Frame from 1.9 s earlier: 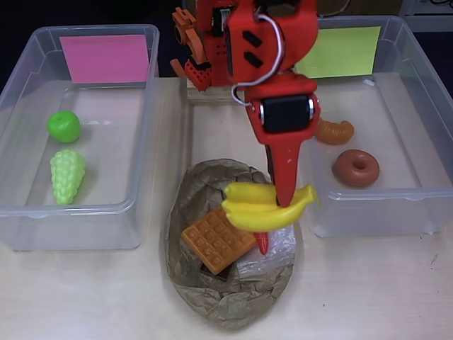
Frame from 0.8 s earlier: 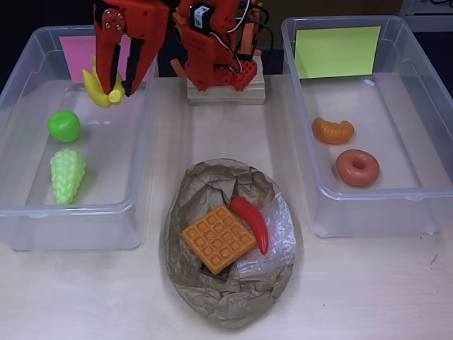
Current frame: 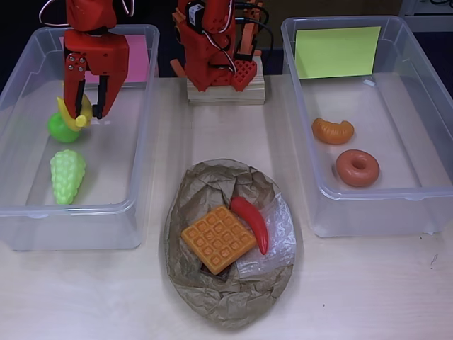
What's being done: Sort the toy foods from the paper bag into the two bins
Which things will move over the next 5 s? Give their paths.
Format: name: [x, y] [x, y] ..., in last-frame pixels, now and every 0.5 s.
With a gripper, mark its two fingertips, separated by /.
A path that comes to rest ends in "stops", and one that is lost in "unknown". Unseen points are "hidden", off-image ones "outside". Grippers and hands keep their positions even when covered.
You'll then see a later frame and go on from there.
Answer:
yellow toy banana bunch: [74, 110] [107, 144] [104, 141] stops
square toy waffle: [219, 239] [219, 239] [219, 239] [219, 239] [219, 239] [219, 239] [218, 241] [224, 254] [236, 254] [231, 252] [229, 252]
light green toy grapes: [67, 175] [50, 186] stops
gripper: [98, 116]/[85, 116] [104, 124]/[82, 126] [112, 123]/[95, 123] [208, 163]/[205, 164] [245, 192]/[236, 203] [230, 196]/[208, 224] [219, 204]/[197, 236] [216, 219]/[197, 255] [227, 222]/[222, 249] [235, 203]/[236, 247] [227, 211]/[255, 270]

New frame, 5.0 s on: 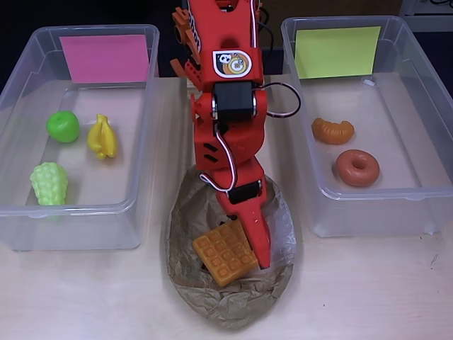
square toy waffle: [229, 252] [217, 237] [206, 240] [223, 195] [295, 124] [326, 141] [331, 146] stops
orange toy croissant: [333, 131] [333, 131] [333, 131] [333, 131] [333, 128] [334, 115] [334, 111] stops
brown toy donut: [357, 168] [357, 168] [357, 168] [357, 168] [363, 168] [391, 170] [394, 171] stops
gripper: [227, 211]/[255, 270] [223, 225]/[260, 290] [216, 247]/[221, 261] [237, 221]/[240, 228] [344, 137]/[352, 140] [395, 119]/[399, 129] [411, 121]/[419, 131] [342, 148]/[343, 148] [206, 187]/[208, 194] [203, 216]/[228, 253] [204, 235]/[234, 278]

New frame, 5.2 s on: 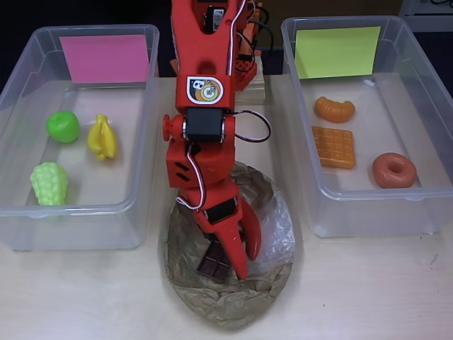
dark brown toy chocolate bar: [222, 255] [224, 249] [228, 238] [237, 212] [292, 143] [360, 90] [366, 94] [354, 93] stops
gripper: [205, 236]/[234, 280] [206, 243]/[219, 268] [218, 226]/[221, 233] [234, 201]/[234, 201] [289, 136]/[289, 136] [381, 55]/[380, 56] [420, 41]/[415, 48] [373, 93]/[368, 105] [284, 152]/[257, 165] [254, 204]/[228, 223] [262, 212]/[236, 235]

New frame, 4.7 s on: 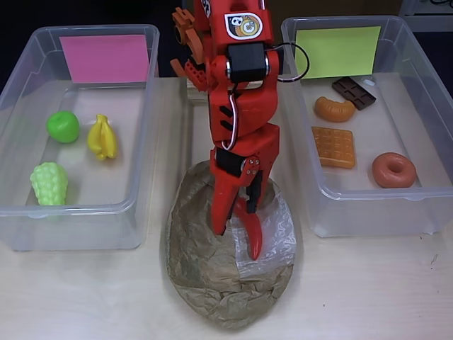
red toy chili pepper: [250, 225] [245, 221] [243, 222] [242, 223] [237, 213] [178, 135] [103, 135] [106, 147] [109, 158] [111, 169] [111, 169]
gripper: [251, 212]/[226, 233] [263, 215]/[238, 238] [257, 230]/[234, 249] [249, 230]/[245, 233] [256, 216]/[255, 218] [200, 140]/[198, 141] [117, 139]/[114, 139] [120, 153]/[102, 156] [149, 155]/[148, 156] [229, 179]/[229, 179] [234, 158]/[234, 158]

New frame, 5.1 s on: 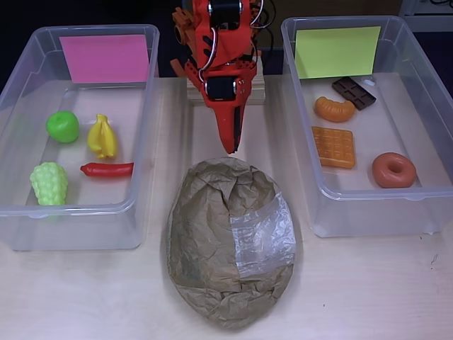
gripper: [233, 152]/[233, 152] [231, 139]/[231, 139] stops

